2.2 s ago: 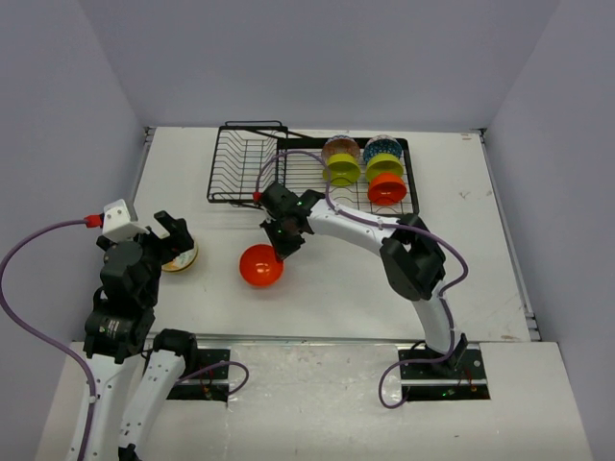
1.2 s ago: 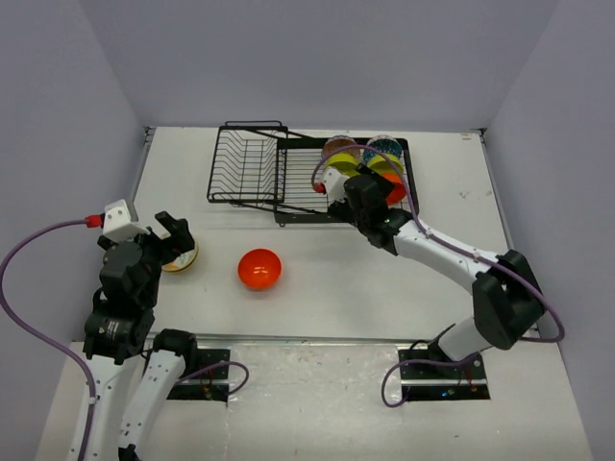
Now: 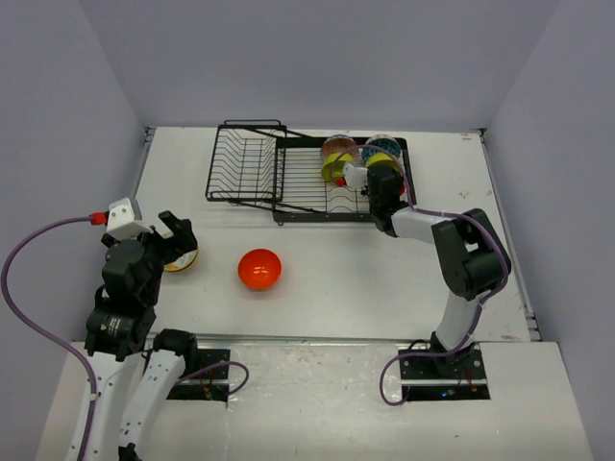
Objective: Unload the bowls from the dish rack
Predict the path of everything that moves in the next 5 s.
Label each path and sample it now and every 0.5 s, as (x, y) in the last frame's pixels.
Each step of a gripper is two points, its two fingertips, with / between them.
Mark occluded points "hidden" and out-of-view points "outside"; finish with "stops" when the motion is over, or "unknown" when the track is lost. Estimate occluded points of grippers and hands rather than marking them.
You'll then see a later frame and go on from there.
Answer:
orange bowl: (387, 186) (388, 185) (391, 176) (370, 159) (277, 238) (251, 270) (257, 269) (265, 266) stops
robot's left gripper: (150, 233)/(187, 220) (150, 233)/(187, 220) (150, 233)/(187, 220) (149, 234)/(186, 220) (119, 248)/(154, 228) (118, 248)/(153, 228) (124, 246)/(159, 227) (130, 243)/(166, 226) (134, 241)/(170, 225) stops
robot's right gripper: (394, 174)/(395, 172) (396, 176)/(396, 174) (405, 165)/(405, 164) (402, 149)/(403, 149) (280, 231)/(282, 231) (266, 264)/(267, 263) (280, 259)/(281, 258) (279, 258)/(280, 257) (271, 259)/(284, 249) (296, 243)/(314, 221) (350, 177)/(363, 151)

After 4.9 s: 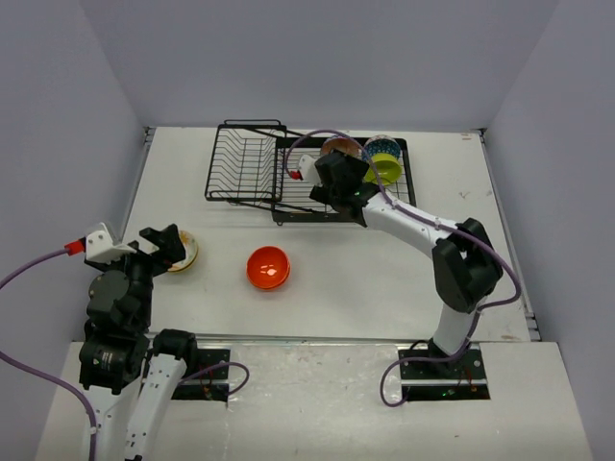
green bowl: hidden hidden (340, 169) (340, 168) (342, 164) (341, 159) (333, 168) (324, 246) (323, 282) stops
robot's right gripper: (344, 190)/(357, 163) (346, 167)/(356, 144) (346, 159)/(348, 155) (350, 156)/(351, 156) (353, 155)/(354, 154) (356, 141)/(357, 140) (355, 154)/(356, 154) (345, 274)/(345, 274) (336, 275)/(336, 275) (329, 276)/(348, 267) (363, 199)/(392, 177)

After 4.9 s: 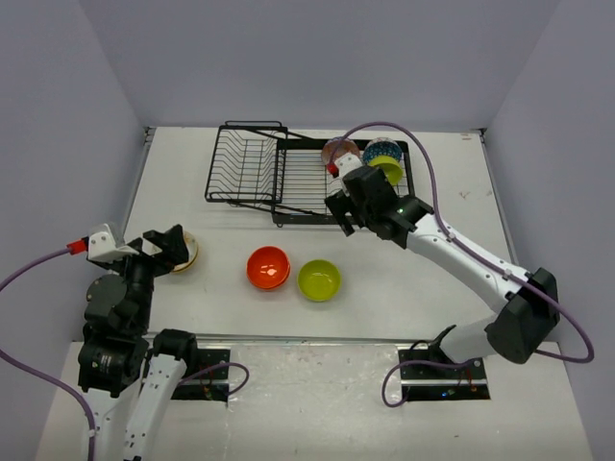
green bowl: (383, 172) hidden (383, 172) (383, 172) (384, 169) (387, 157) (360, 185) (325, 272) (318, 276) stops
robot's left gripper: (141, 237)/(178, 225) (171, 234)/(206, 223) stops
robot's right gripper: (350, 217)/(380, 197) (386, 171)/(402, 145) (385, 165)/(392, 149) (388, 159)/(390, 155) (394, 157)/(395, 156) (400, 146)/(401, 146) (364, 157)/(365, 156) (337, 273)/(338, 273) (336, 270)/(337, 269) (337, 268)/(338, 268) (331, 272)/(343, 265)

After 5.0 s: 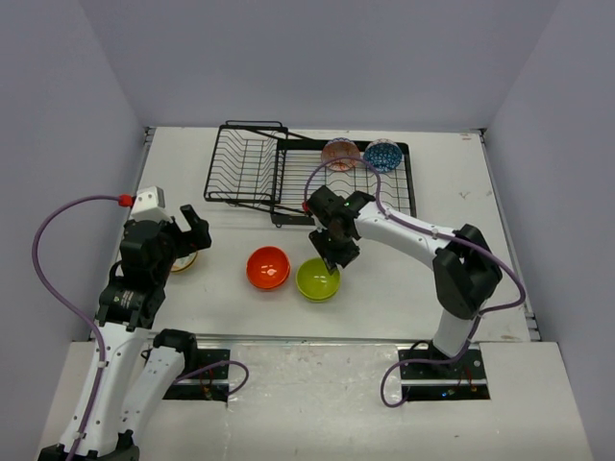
red patterned bowl: (340, 155) (340, 155) hidden (340, 151) (339, 148) (337, 138) (336, 131) (371, 243) (368, 273) stops
robot's right gripper: (331, 272)/(342, 266) (349, 211)/(372, 196) (344, 156)/(356, 135) (347, 135)/(348, 135) (347, 133)/(347, 133) (351, 123)/(351, 123) (359, 120)/(360, 119) (397, 251)/(398, 251) (387, 273)/(388, 273) (377, 269)/(403, 267) (390, 167)/(426, 155)

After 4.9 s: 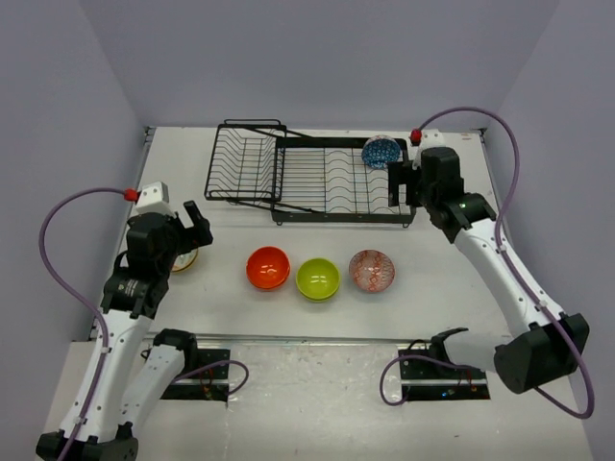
blue patterned bowl: (381, 152) (381, 152) (381, 152) (382, 143) (384, 134) (381, 138) (367, 227) (371, 255) (371, 266) stops
robot's left gripper: (170, 231)/(206, 222) (166, 226)/(203, 216) (174, 225)/(210, 217) (179, 226)/(215, 219) (181, 226)/(216, 219) (177, 225)/(213, 218) (170, 225)/(206, 217) (177, 227)/(212, 221) (180, 228)/(216, 222) (180, 228)/(215, 222) (137, 229)/(176, 214)
robot's right gripper: (392, 191)/(429, 186) (383, 153)/(405, 131) (385, 141)/(392, 130) (390, 135)/(391, 135) (396, 127)/(396, 127) (398, 133)/(399, 133) (386, 209)/(386, 209) (390, 255)/(391, 255) (389, 263)/(390, 263) (378, 260)/(409, 252) (415, 228)/(453, 228)

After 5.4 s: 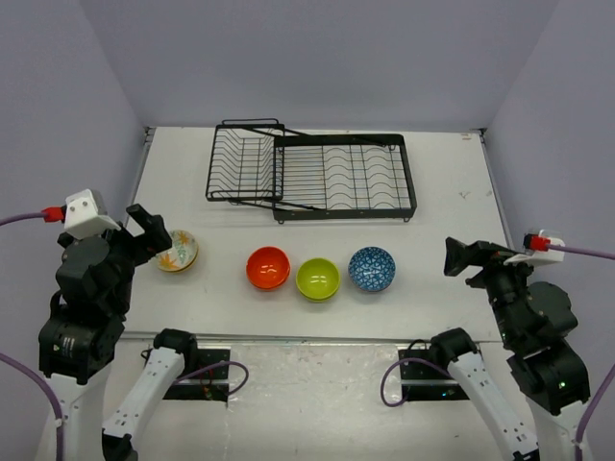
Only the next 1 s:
robot's left gripper: (116, 232)/(159, 216) (116, 250)/(159, 235) (130, 262)/(170, 248)

